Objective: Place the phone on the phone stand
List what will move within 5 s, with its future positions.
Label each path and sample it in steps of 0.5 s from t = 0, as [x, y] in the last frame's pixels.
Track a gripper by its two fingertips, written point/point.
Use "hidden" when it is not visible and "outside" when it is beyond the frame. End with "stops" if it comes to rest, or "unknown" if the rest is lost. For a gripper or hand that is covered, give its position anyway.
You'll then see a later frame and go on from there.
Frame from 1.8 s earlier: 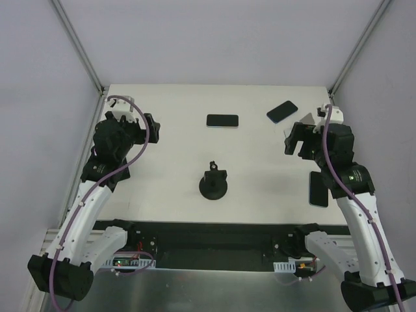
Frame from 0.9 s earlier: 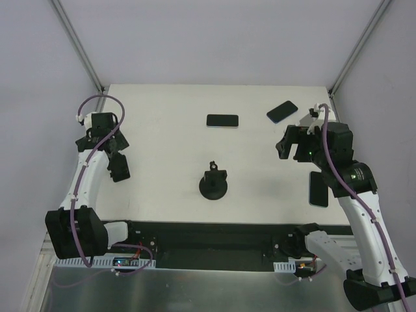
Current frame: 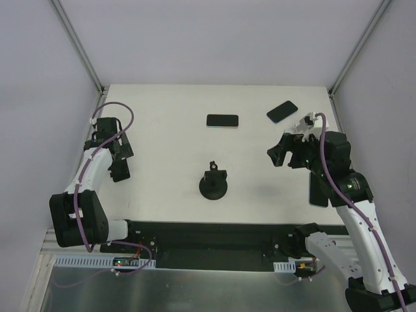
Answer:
black folding phone stand: [119, 167] [120, 165] [118, 142] [119, 130] stops
robot's left gripper: [102, 163]/[124, 156] [107, 160]/[122, 155] [101, 136]/[113, 126] [109, 131]/[116, 120] [107, 131]/[113, 120] [108, 132]/[113, 121] [110, 132]/[114, 121] [111, 129]/[120, 111] [140, 117]/[154, 102] [164, 122]/[176, 112] [171, 120]/[182, 111]
robot's right gripper: [269, 150]/[291, 149] [267, 153]/[289, 151] [265, 154]/[286, 152] [261, 153]/[282, 154] [258, 154]/[279, 155] [256, 155]/[277, 156] [257, 154]/[279, 155] [253, 152]/[276, 154] [269, 148]/[290, 158] [318, 167]/[329, 188] [326, 172]/[333, 192]

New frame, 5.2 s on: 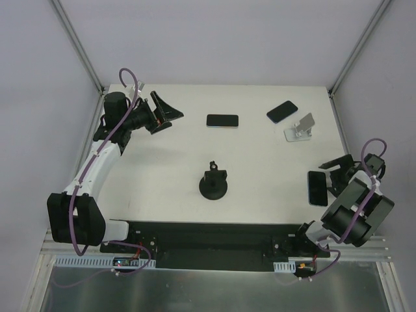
black phone with light blue edge: [317, 189] [300, 189] [290, 190] [290, 190] [290, 190] [286, 186] [272, 173] [257, 160] [238, 155] [229, 151] [200, 141]
robot's left gripper: [172, 122]/[182, 113] [173, 122]/[182, 112] [172, 122]/[181, 112] [172, 123]/[181, 113] [174, 124]/[183, 115] [175, 125]/[184, 115] [175, 125]/[184, 116] [186, 126]/[194, 121] [220, 144]/[227, 142] [229, 149]/[230, 149] [191, 130]/[191, 130]
robot's right gripper: [320, 167]/[328, 186] [294, 172]/[311, 186] [284, 174]/[299, 190] [282, 180]/[302, 190] [282, 187]/[303, 193] [280, 188]/[295, 191] [275, 183]/[290, 185] [258, 164]/[273, 162] [230, 163]/[242, 155] [228, 160]/[240, 150] [232, 164]/[252, 155]

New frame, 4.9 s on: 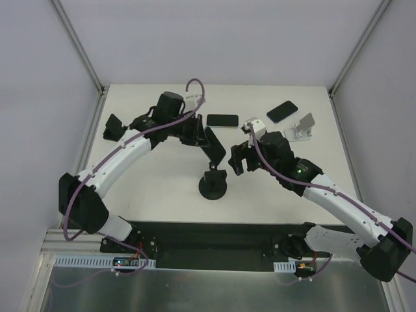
black phone with light blue edge: [213, 146] [150, 121] [121, 112] [116, 114] [114, 116] [113, 118] stops
robot's left gripper: [208, 143]/[209, 143] [124, 108]/[125, 108] [122, 112]/[123, 113] [112, 112]/[113, 112] [115, 115]/[115, 115] [117, 119]/[117, 119] [105, 119]/[121, 120] [90, 115]/[113, 109] [168, 111]/[189, 114] [191, 136]/[210, 142] [185, 132]/[205, 139]
robot's right gripper: [229, 161]/[248, 150] [239, 189]/[256, 181] [242, 184]/[261, 174] [242, 181]/[261, 172] [238, 180]/[257, 171] [237, 180]/[255, 171] [236, 180]/[255, 172] [233, 173]/[253, 168] [241, 155]/[262, 159] [236, 128]/[254, 138] [225, 104]/[232, 108]

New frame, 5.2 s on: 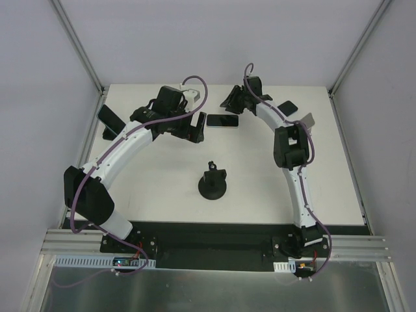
black phone with silver edge: [222, 121] [222, 124] [235, 132] [245, 138] [245, 138] [245, 138] [247, 142] [250, 150] [248, 148] [243, 143] [241, 153]
robot's left gripper: [183, 131]/[203, 138] [179, 129]/[200, 136] [178, 129]/[199, 135] [178, 129]/[199, 135] [178, 129]/[199, 135] [178, 129]/[199, 135] [180, 130]/[200, 136] [192, 131]/[210, 135] [214, 132]/[225, 133] [239, 131]/[246, 132] [241, 140]/[245, 140]
robot's right gripper: [221, 106]/[226, 109] [205, 115]/[210, 117] [223, 140]/[233, 142] [232, 139]/[249, 134] [240, 139]/[257, 134] [237, 146]/[255, 140] [241, 145]/[254, 142] [244, 157]/[258, 156] [241, 153]/[254, 152] [237, 152]/[251, 147] [236, 162]/[250, 155]

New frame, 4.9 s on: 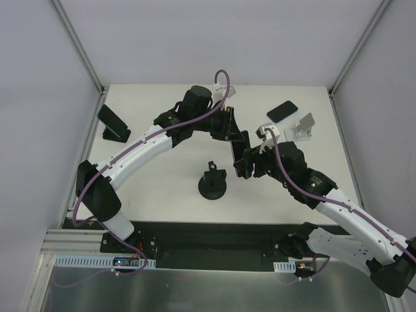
black phone with silver edge: [241, 153] [240, 152] [205, 160] [181, 169] [194, 175] [210, 178] [226, 181] [221, 178] [216, 175] [216, 172] hidden
black round-base phone stand: [212, 182] [212, 182] [212, 182] [212, 182] [212, 183] [212, 184] [213, 185] [212, 184] [212, 182] [216, 176] [195, 159]
robot's left gripper: [242, 139]/[245, 139] [243, 142]/[244, 142] [193, 148]/[193, 149] [173, 162]/[174, 162] [190, 166]/[190, 166] [216, 178]/[217, 178] [236, 177]/[236, 178] [231, 169]/[231, 170] [224, 167]/[224, 168] [215, 161]/[217, 162] [200, 146]/[202, 146]
robot's right gripper: [236, 162]/[250, 156] [236, 162]/[250, 155] [233, 173]/[252, 161] [222, 177]/[232, 172] [222, 174]/[224, 172] [224, 173]/[224, 173] [225, 171]/[225, 171] [224, 172]/[225, 172] [226, 169]/[226, 169] [232, 169]/[233, 168] [212, 171]/[235, 162]

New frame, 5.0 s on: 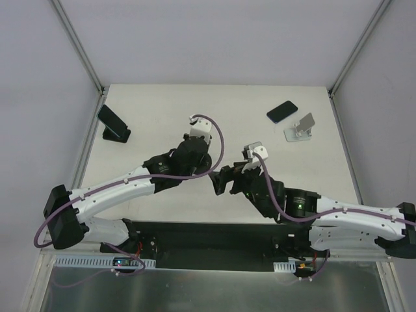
black phone with silver edge: hidden [146, 151] [115, 142] [109, 133] stops
black round-base phone stand: [199, 158] [150, 169] [114, 160] [114, 150] [116, 147] stops
silver folding phone stand: [300, 128] [300, 128] [300, 128] [300, 128] [300, 128] [300, 128] [300, 128] [298, 128] [293, 128] [284, 129] [237, 139]
robot's left gripper: [202, 146]/[203, 146] [155, 149]/[156, 150] [114, 137]/[115, 137] [104, 128]/[105, 128] [103, 124]/[106, 124] [82, 114]/[108, 111] [166, 109]/[184, 114] [193, 142]/[207, 150] [195, 143]/[208, 152] [198, 143]/[210, 151] [219, 129]/[224, 130]
robot's right gripper: [211, 171]/[234, 163] [226, 176]/[246, 167] [221, 186]/[237, 174] [225, 192]/[240, 177] [225, 194]/[240, 178] [221, 192]/[237, 178] [225, 151]/[245, 152] [301, 126]/[316, 142] [301, 120]/[307, 125] [289, 123]/[289, 123] [233, 127]/[233, 127]

